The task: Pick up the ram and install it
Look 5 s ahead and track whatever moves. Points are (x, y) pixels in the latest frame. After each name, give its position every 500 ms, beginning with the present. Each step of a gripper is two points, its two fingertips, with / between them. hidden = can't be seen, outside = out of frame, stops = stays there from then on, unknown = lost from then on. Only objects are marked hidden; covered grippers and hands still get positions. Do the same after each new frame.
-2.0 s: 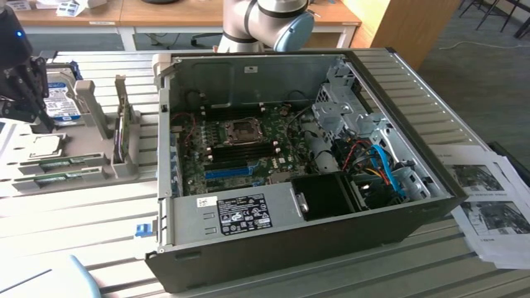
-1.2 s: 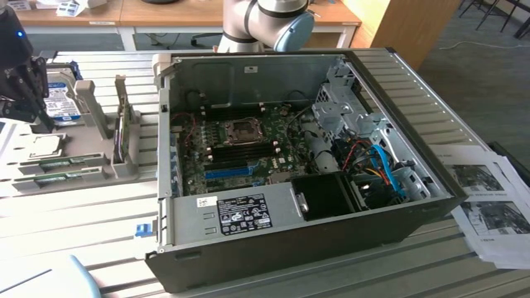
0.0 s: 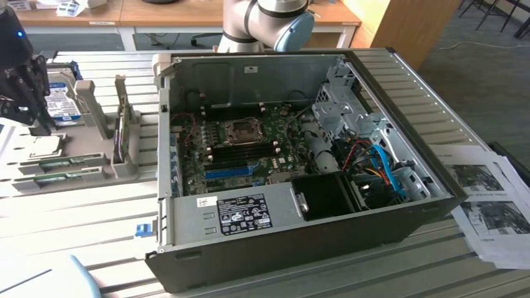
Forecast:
black robot gripper: (51, 141)/(57, 129) (51, 141)/(57, 129) (52, 141)/(57, 129) (52, 142)/(58, 130) (53, 143)/(58, 131) (53, 143)/(58, 132) (54, 144)/(59, 132) (56, 147)/(61, 136) (59, 150)/(64, 140) (61, 154)/(66, 143) (64, 156)/(68, 146)

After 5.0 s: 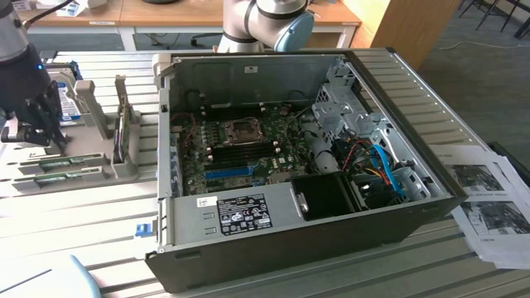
black robot gripper: (64, 156)/(68, 146) (66, 159)/(70, 149) (68, 162)/(72, 152) (70, 165)/(74, 155) (72, 167)/(75, 157) (74, 169)/(77, 160) (75, 172)/(78, 163) stops

